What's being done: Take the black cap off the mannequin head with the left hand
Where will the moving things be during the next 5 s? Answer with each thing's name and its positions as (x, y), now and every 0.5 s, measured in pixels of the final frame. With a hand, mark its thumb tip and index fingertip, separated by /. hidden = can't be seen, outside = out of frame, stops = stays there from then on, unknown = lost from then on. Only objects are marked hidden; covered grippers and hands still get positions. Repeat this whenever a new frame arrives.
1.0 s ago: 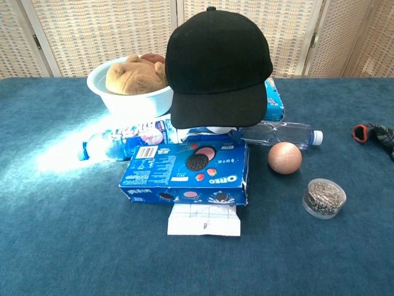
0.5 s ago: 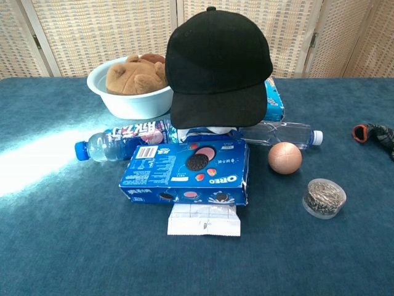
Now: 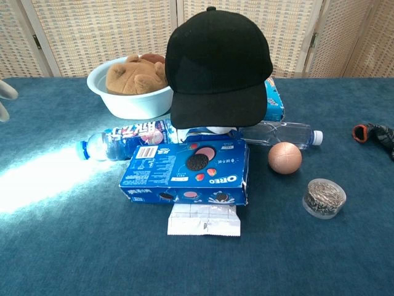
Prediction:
black baseball cap: (219, 69) (219, 69) (219, 69) (219, 69) (219, 69) (218, 67) (214, 57) (211, 38) (202, 30) (167, 14) (95, 19)
left five-fingered robot hand: (6, 118)/(16, 96) (84, 141)/(109, 101) (148, 140)/(173, 103) (194, 144)/(221, 108) (214, 134)/(237, 103) (220, 124)/(235, 102) (211, 103)/(220, 90) (205, 57)/(209, 48) (207, 6)/(211, 0) outside outside

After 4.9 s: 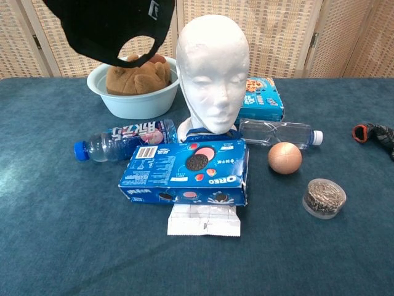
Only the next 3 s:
black baseball cap: (108, 11) (41, 51) (25, 95) (27, 107) (32, 116) (31, 127) (30, 133)
left five-fingered robot hand: outside outside outside (4, 109)/(9, 96) (17, 143)/(25, 132) (11, 167)/(27, 139) (0, 138)/(12, 102)

